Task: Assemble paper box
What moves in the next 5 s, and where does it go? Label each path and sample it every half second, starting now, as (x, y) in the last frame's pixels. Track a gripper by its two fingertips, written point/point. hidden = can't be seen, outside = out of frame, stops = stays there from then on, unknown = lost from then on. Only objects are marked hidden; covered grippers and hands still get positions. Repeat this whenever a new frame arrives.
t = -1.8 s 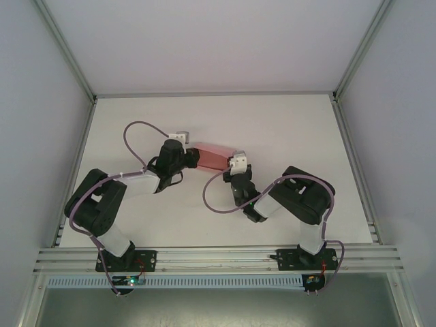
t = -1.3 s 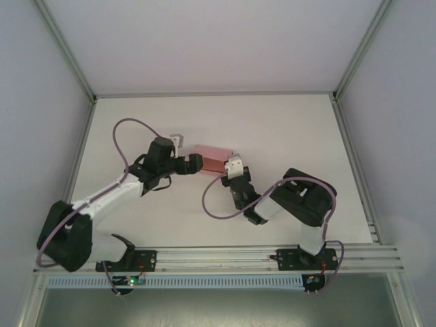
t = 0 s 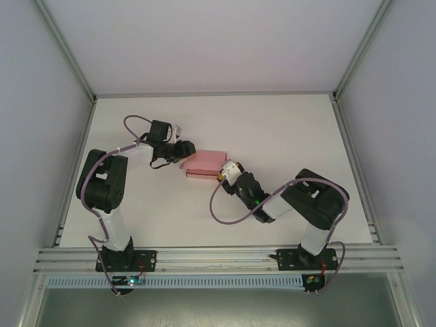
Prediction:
pink paper box: (205, 164) (206, 165) (207, 167) (208, 168) (211, 170) (213, 170) (214, 169) (218, 172) (217, 172) (217, 172) (220, 167)
robot's left gripper: (189, 155)/(196, 151) (190, 155)/(196, 151) (191, 156)/(197, 153) (192, 157)/(198, 155) (193, 161)/(198, 159) (194, 161)/(198, 159) (195, 160)/(198, 159) (199, 161)/(201, 160) (198, 162)/(199, 161) (198, 162)/(199, 162) (191, 138)/(206, 141)
robot's right gripper: (220, 172)/(230, 164) (227, 183)/(248, 170) (237, 152)/(259, 151) (218, 163)/(239, 164) (221, 165)/(234, 168) (224, 165)/(230, 167) (224, 164)/(230, 165) (222, 154)/(238, 157) (232, 157)/(249, 161) (221, 162)/(230, 167) (226, 157)/(231, 160)

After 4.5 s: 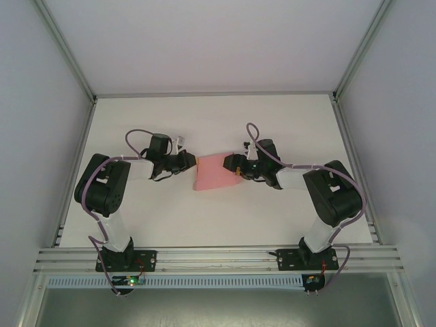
pink paper box: (217, 172) (220, 167) (226, 162) (232, 157) (234, 155) (234, 160) (229, 164) (223, 171) stops
robot's left gripper: (198, 162)/(199, 161) (191, 137)/(206, 140) (215, 147)/(223, 174) (217, 147)/(222, 173) (220, 151)/(222, 165) (220, 155)/(222, 166) (214, 159)/(214, 171) (210, 166)/(211, 176) stops
robot's right gripper: (221, 162)/(230, 167) (226, 157)/(231, 160) (241, 145)/(245, 152) (241, 149)/(244, 158) (242, 147)/(244, 157) (244, 139)/(250, 161) (278, 126)/(289, 143) (252, 149)/(269, 139) (238, 160)/(249, 152) (240, 159)/(242, 158) (236, 154)/(236, 154)

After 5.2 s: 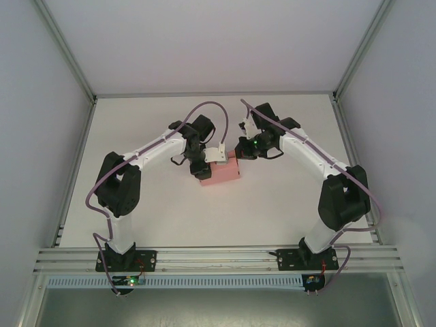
robot's left gripper: (208, 167)/(209, 176) (206, 167)/(208, 176) (207, 166)/(208, 175) (208, 166)/(210, 175) (211, 158)/(215, 173) (195, 149)/(205, 161) (190, 152)/(196, 156) (195, 155)/(196, 155) (198, 155)/(198, 155) stops

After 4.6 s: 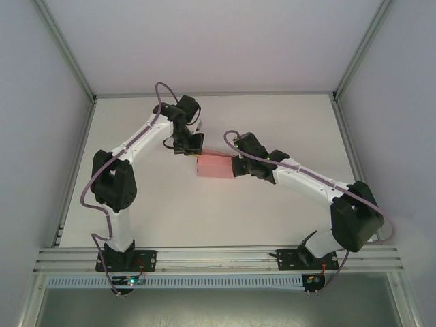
robot's left gripper: (199, 155)/(199, 155) (198, 158)/(198, 158) (202, 155)/(203, 155) (204, 153)/(204, 153) (204, 153)/(204, 153) (201, 157)/(206, 158) (200, 166)/(212, 168) (188, 161)/(206, 155) (195, 165)/(204, 157) (202, 160)/(205, 157) (204, 157)/(207, 157)
robot's right gripper: (236, 162)/(237, 162) (236, 162)/(236, 162) (237, 164)/(239, 163) (242, 145)/(257, 148) (234, 149)/(243, 153) (237, 149)/(242, 151) (238, 149)/(241, 151) (234, 149)/(237, 151) stops

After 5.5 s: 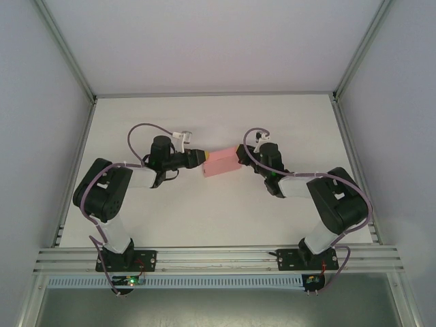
robot's left gripper: (205, 154)/(209, 154) (198, 153)/(211, 152) (184, 140)/(203, 137) (142, 141)/(166, 133) (139, 154)/(163, 146) (138, 154)/(162, 146) (134, 154)/(158, 146) stops
robot's right gripper: (237, 146)/(239, 146) (235, 147)/(240, 149) (233, 141)/(252, 147) (220, 148)/(233, 127) (214, 167)/(214, 144) (216, 166)/(216, 156) (217, 158)/(217, 149) (216, 160)/(217, 150) (217, 170)/(219, 151) (217, 182)/(217, 158) (244, 143)/(267, 127)

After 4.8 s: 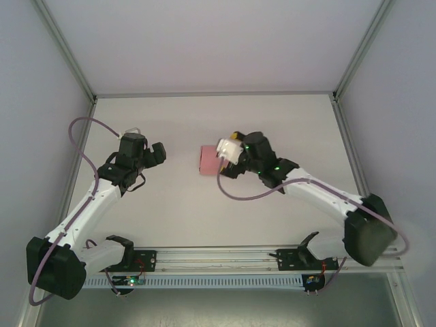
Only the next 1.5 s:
robot's left gripper: (135, 156)/(159, 148) (126, 162)/(150, 156) (124, 157)/(146, 153) (132, 154)/(154, 154)
robot's right gripper: (219, 162)/(230, 138) (280, 154)/(305, 151) (283, 148)/(307, 145) (283, 145)/(307, 144)

